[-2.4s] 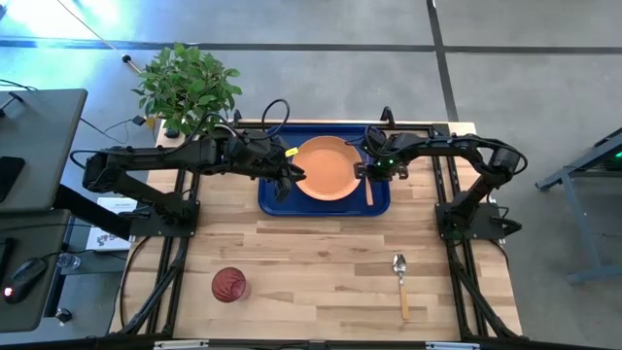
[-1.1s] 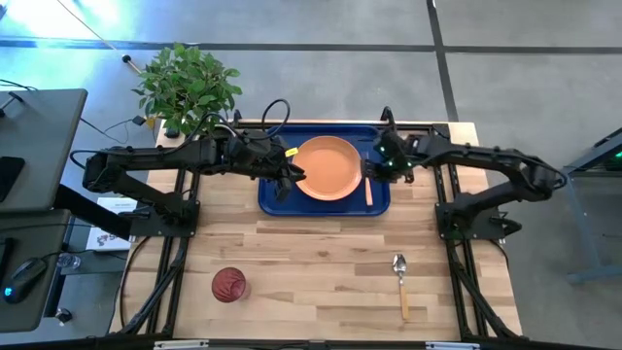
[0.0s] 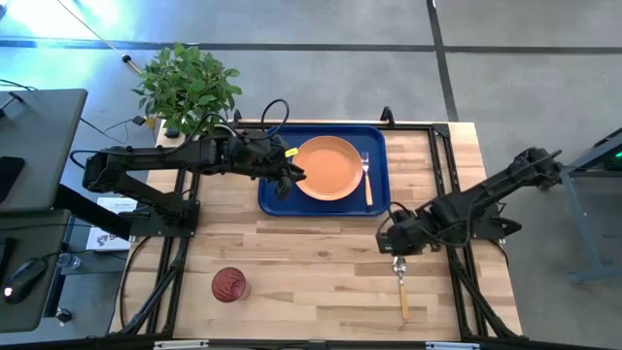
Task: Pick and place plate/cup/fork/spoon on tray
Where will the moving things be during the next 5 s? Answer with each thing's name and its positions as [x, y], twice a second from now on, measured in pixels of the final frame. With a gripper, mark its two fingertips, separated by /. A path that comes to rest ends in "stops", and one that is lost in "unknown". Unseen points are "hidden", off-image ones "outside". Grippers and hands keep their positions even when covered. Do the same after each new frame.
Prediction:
spoon with orange handle: [401, 286] [401, 286] [401, 286] hidden hidden hidden hidden hidden [377, 155] [383, 138] [383, 142]
robot's right gripper: [394, 255]/[399, 255] [404, 267]/[409, 265] [406, 280]/[414, 279] [400, 286]/[407, 284] [400, 286]/[404, 286] [395, 279]/[396, 279] [377, 236]/[378, 236] [377, 186]/[378, 186] [376, 150]/[377, 150] [382, 130]/[383, 131] [384, 141]/[385, 141]

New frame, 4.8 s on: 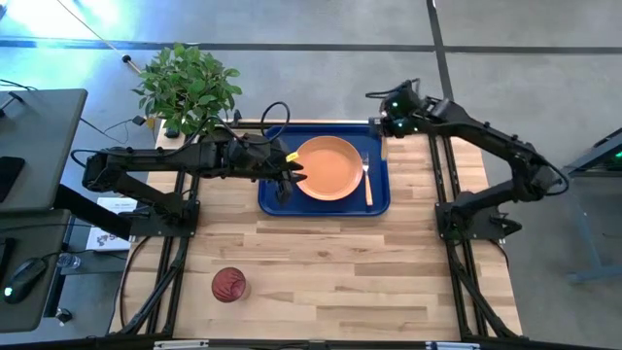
spoon with orange handle: [384, 132] [380, 161] [378, 176] stops
robot's right gripper: [383, 130]/[384, 130] [380, 161]/[381, 161] [377, 179]/[378, 179] [376, 179]/[377, 179] [375, 182]/[376, 182] [374, 181]/[375, 181] [374, 180]/[375, 180] [373, 180]/[376, 180] [372, 179]/[376, 179] [371, 178]/[376, 178] [369, 169]/[374, 170]

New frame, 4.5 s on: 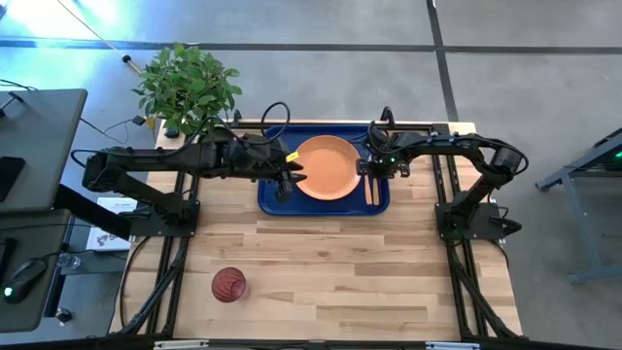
translucent red cup: [229, 285] [229, 285] [229, 285] [229, 285] [229, 285] [229, 285] [229, 285] [230, 284] [231, 284] [237, 279] [260, 238]
robot's left gripper: [303, 169]/[306, 177] [302, 169]/[304, 178] [284, 171]/[284, 181] [253, 200]/[252, 213] [240, 235]/[238, 249] [236, 256]/[233, 270] [237, 262]/[233, 276] [242, 261]/[238, 274] [242, 265]/[240, 271] [242, 263]/[242, 263] [253, 225]/[253, 225]
robot's right gripper: [371, 178]/[376, 178] [369, 169]/[374, 170] [357, 166]/[361, 167] [356, 175]/[360, 175] [354, 183]/[358, 182] [354, 184]/[358, 183] [354, 185]/[358, 183] [354, 185]/[358, 183] [354, 186]/[358, 185] stops

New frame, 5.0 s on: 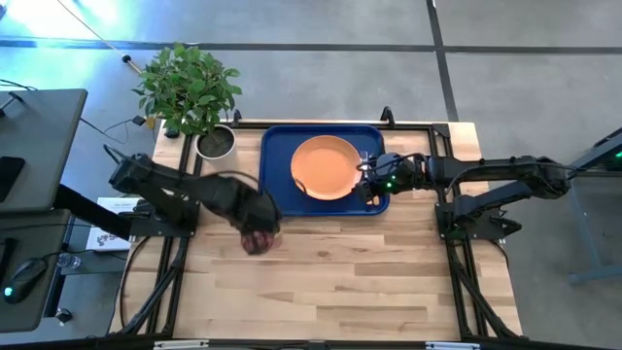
translucent red cup: [260, 238] [275, 197] [280, 165] [282, 135] [286, 108] [284, 120] [279, 131] [278, 134] stops
robot's left gripper: [253, 225]/[253, 225] [264, 185]/[264, 186] [266, 160]/[267, 160] [270, 130]/[271, 131] [268, 106]/[268, 106] [270, 118]/[270, 118] [266, 130]/[266, 130] [265, 133]/[265, 133] stops
robot's right gripper: [353, 190]/[357, 188] [349, 175]/[353, 174] [351, 168]/[355, 167] [351, 168]/[355, 167] [353, 171]/[356, 169] [353, 172]/[356, 170] [353, 174]/[357, 172] stops

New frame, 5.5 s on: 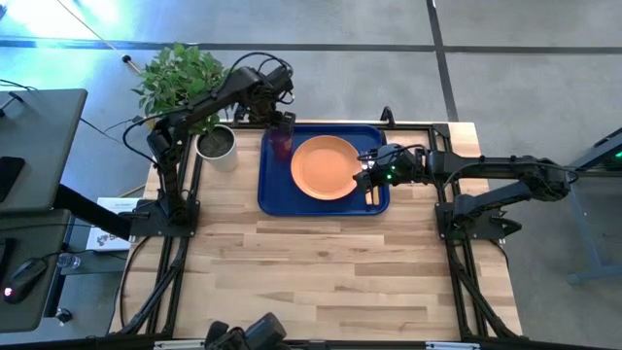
robot's left gripper: [267, 128]/[274, 129] [264, 127]/[271, 129] [261, 121]/[268, 123] [272, 129]/[277, 134] [281, 165]/[282, 173] [258, 183]/[257, 191] [246, 189]/[245, 196] [236, 193]/[235, 199] stops
robot's right gripper: [354, 178]/[358, 176] [354, 178]/[358, 176] [353, 177]/[357, 175] [349, 174]/[352, 172] [344, 170]/[347, 168] [339, 164]/[342, 163] [335, 154]/[336, 152] [375, 142]/[375, 137] [391, 172]/[390, 166] [392, 192]/[390, 187] [390, 207]/[388, 203]

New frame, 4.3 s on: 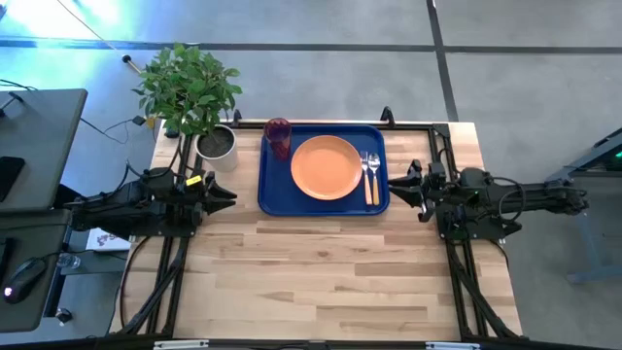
robot's right gripper: [390, 187]/[388, 182] [392, 203]/[391, 198] [387, 204]/[386, 199] stops

